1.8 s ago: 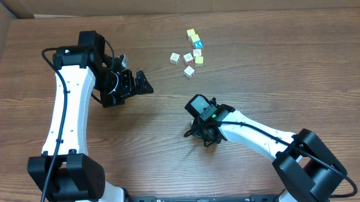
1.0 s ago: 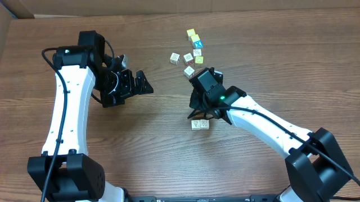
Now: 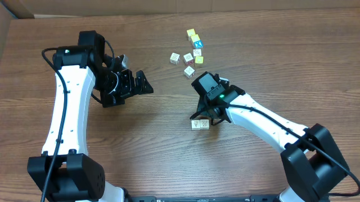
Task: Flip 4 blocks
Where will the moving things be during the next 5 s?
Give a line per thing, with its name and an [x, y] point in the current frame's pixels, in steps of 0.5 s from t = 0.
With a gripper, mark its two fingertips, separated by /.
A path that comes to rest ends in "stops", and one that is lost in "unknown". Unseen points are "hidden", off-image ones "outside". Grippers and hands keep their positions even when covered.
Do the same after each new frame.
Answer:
robot's left gripper: [126, 102]/[151, 92] [126, 102]/[151, 92] [126, 102]/[151, 92] [126, 102]/[151, 91] [126, 102]/[151, 91] [126, 90]/[150, 79] [146, 86]/[172, 80] [157, 55]/[183, 49] [179, 57]/[194, 56] [181, 51]/[193, 51] [184, 50]/[184, 50]
robot's right gripper: [210, 110]/[210, 110] [215, 119]/[215, 119] [211, 120]/[211, 120] [213, 117]/[214, 117] [223, 81]/[248, 88] [242, 75]/[266, 86] [262, 72]/[282, 88] [266, 72]/[285, 88] stops

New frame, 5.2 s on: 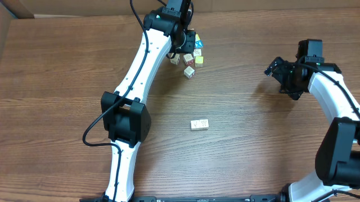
block with red letter I: [189, 72] [189, 72] [189, 72] [189, 72] hidden hidden [189, 72] hidden hidden [175, 88] [172, 105]
robot's left gripper: [180, 46]/[191, 46] [182, 46]/[194, 47] [180, 65]/[194, 66] [185, 68]/[195, 71] [184, 76]/[191, 77] [176, 67]/[199, 72] [183, 66]/[197, 70] [185, 72]/[193, 74] [187, 70]/[191, 71] [174, 84]/[180, 85] [170, 103]/[177, 104]

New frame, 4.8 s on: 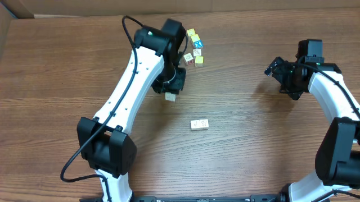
block with red letter I: [170, 96] [174, 120] [162, 127] [162, 127] [166, 127] [174, 127] [185, 126] [187, 125] [188, 125] hidden hidden
robot's left gripper: [169, 93]/[175, 93] [170, 116]/[180, 116] [169, 115]/[170, 115] [152, 123]/[152, 123] [155, 129]/[155, 129] [168, 127]/[168, 127] [179, 126]/[179, 126] [181, 125]/[181, 125] [174, 122]/[174, 122] [187, 138]/[187, 138] [188, 137]/[188, 137]

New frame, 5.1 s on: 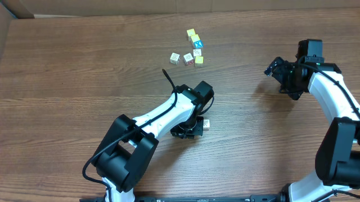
robot's left gripper: [188, 137]/[188, 137] [189, 134]/[189, 134] [184, 123]/[184, 123] [160, 73]/[175, 71] [158, 35]/[180, 33] [165, 55]/[185, 55] [168, 56]/[182, 57] [168, 57]/[179, 58] [171, 59]/[177, 59] [164, 71]/[169, 72] [159, 105]/[166, 105]

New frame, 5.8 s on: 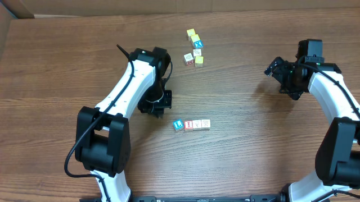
robot's left gripper: [160, 117]/[160, 117] [166, 124]/[166, 124] [168, 120]/[169, 120] [168, 122]/[168, 122] [173, 121]/[173, 121] [166, 127]/[166, 127] [168, 126]/[169, 126] [172, 126]/[172, 126] [176, 115]/[176, 115] [178, 121]/[178, 121] [178, 120]/[179, 120]

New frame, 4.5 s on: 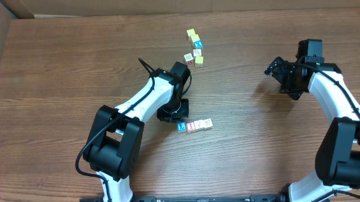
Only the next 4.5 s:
robot's left gripper: [178, 121]/[178, 121] [178, 120]/[179, 120] [173, 113]/[173, 113] [176, 120]/[176, 120] [177, 122]/[177, 122] [178, 121]/[178, 121] [179, 122]/[179, 122] [164, 115]/[164, 115] [164, 120]/[164, 120] [158, 120]/[159, 120]

